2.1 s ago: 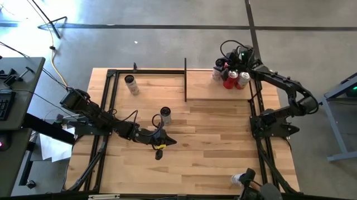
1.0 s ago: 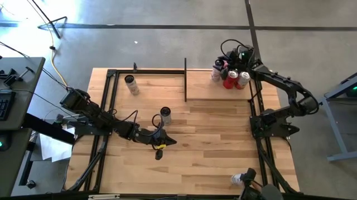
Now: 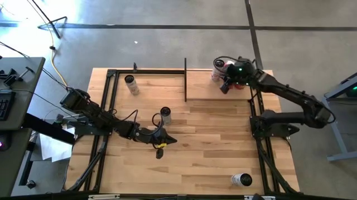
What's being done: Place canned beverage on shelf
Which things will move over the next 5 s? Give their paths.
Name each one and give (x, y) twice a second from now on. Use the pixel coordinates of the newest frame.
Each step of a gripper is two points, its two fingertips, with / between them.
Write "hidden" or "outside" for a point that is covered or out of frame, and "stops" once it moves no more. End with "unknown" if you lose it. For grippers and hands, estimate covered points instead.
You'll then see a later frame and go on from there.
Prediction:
slim silver can with black lid: (242, 179) (242, 179) (242, 179) (242, 179) (242, 179) (242, 179) (241, 179) (241, 180) (240, 180) hidden (199, 92)
robot's left gripper: (177, 141)/(177, 141) (177, 141)/(177, 141) (177, 141)/(177, 141) (177, 143)/(177, 143) (177, 143)/(177, 143) (178, 142)/(178, 142) (176, 145)/(176, 145) (175, 147)/(175, 147) (171, 143)/(171, 143) (169, 139)/(169, 139) (163, 130)/(163, 130)
robot's right gripper: (219, 76)/(219, 75) (219, 75)/(219, 75) (220, 77)/(220, 77) (227, 120)/(227, 120) (244, 155)/(246, 154) (242, 176)/(251, 167) (241, 185)/(250, 175) (240, 183)/(250, 174) (240, 179)/(247, 171) (212, 141)/(215, 132) (204, 89)/(205, 80)

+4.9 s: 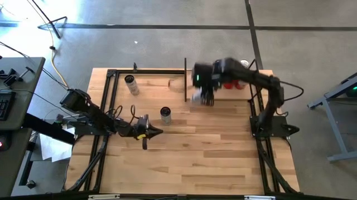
slim silver can with black lid: (198, 95) (201, 79) (203, 74) stops
robot's left gripper: (163, 131)/(163, 131) (164, 128)/(164, 128) (164, 130)/(164, 130) (164, 131)/(164, 131) (163, 132)/(163, 132) (163, 133)/(163, 133) (163, 133)/(163, 133) (164, 129)/(164, 129) (160, 127)/(160, 127) (145, 98)/(145, 98) (134, 85)/(135, 87)
robot's right gripper: (203, 97)/(204, 88) (206, 77)/(207, 68) (205, 77)/(205, 68) (204, 77)/(204, 69) (204, 77)/(205, 68) (201, 72)/(202, 62) (202, 67)/(203, 65) (194, 80)/(194, 80) (197, 106)/(197, 106) (198, 113)/(198, 113) (198, 118)/(198, 118)

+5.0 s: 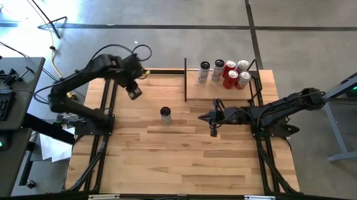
slim silver can with red label: hidden (132, 85) (132, 85) (132, 85) (132, 85) (132, 85) (132, 85) (132, 85) (131, 85) (133, 89) (139, 98)
robot's left gripper: (134, 85)/(135, 87) (127, 74)/(133, 82) (126, 74)/(132, 81) (126, 74)/(132, 81) (124, 72)/(130, 79) (129, 74)/(131, 77) (130, 76)/(132, 77) (127, 77)/(134, 85) (126, 74)/(133, 81) (125, 76)/(133, 84) (126, 79)/(134, 86)

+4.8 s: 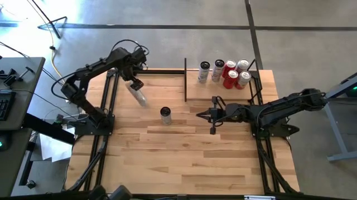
slim silver can with red label: (137, 94) (143, 105) (148, 115) (147, 119) (144, 127) (141, 138) (138, 146) (136, 152) (139, 153) (145, 152) (160, 145)
robot's left gripper: (126, 79)/(133, 87) (130, 80)/(137, 87) (139, 96)/(142, 100) (143, 103)/(143, 103) (148, 112)/(148, 112) (143, 126)/(143, 126) (137, 142)/(137, 148) (127, 143)/(127, 153) (130, 146)/(129, 156) (134, 148)/(133, 157) (153, 141)/(152, 150)
robot's right gripper: (196, 115)/(196, 115) (196, 115)/(196, 115) (196, 115)/(196, 115) (195, 119)/(195, 119) (196, 122)/(196, 122) stops

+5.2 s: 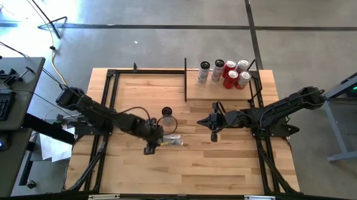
slim silver can with red label: (168, 140) (168, 143) (169, 139) (170, 136) (170, 133) (170, 130) (170, 129) (170, 129) (171, 128) (168, 129) (166, 129)
robot's left gripper: (160, 135)/(159, 144) (160, 137)/(160, 146) (161, 134)/(161, 145) (148, 141)/(149, 142) (151, 133)/(151, 133) (154, 128)/(154, 128) (155, 128)/(155, 128) (157, 128)/(157, 128) (158, 127)/(158, 127) (161, 121)/(161, 121) (158, 134)/(158, 134)
robot's right gripper: (197, 123)/(197, 123) (197, 124)/(197, 124) (196, 126)/(196, 122) (195, 134)/(195, 133) (188, 136)/(188, 136) (184, 133)/(184, 133) (186, 135)/(186, 135) (185, 132)/(185, 132) (184, 131)/(184, 131) (181, 132)/(181, 132) (184, 130)/(184, 130)

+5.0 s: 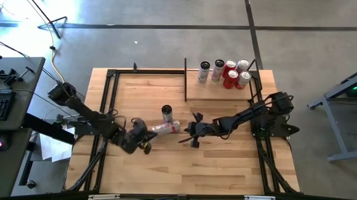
slim silver can with red label: (166, 129) (166, 128) (169, 129) (171, 130) (171, 130) (171, 129) (170, 132) (172, 140) (173, 143) stops
robot's left gripper: (158, 134)/(158, 134) (150, 134)/(150, 134) (156, 129)/(156, 129) (161, 124)/(161, 124) (167, 122)/(167, 122) (169, 122)/(169, 122) (169, 123)/(169, 123) (172, 127)/(172, 127) (167, 137)/(167, 137) (160, 143)/(160, 143) (167, 136)/(167, 136)
robot's right gripper: (184, 130)/(184, 130) (182, 124)/(182, 124) (181, 128)/(181, 128) (181, 132)/(181, 132) (179, 133)/(179, 132) (181, 135)/(182, 129) (180, 135)/(181, 128) (175, 131)/(177, 124) (180, 130)/(181, 124) (176, 129)/(176, 129) (173, 131)/(173, 131)

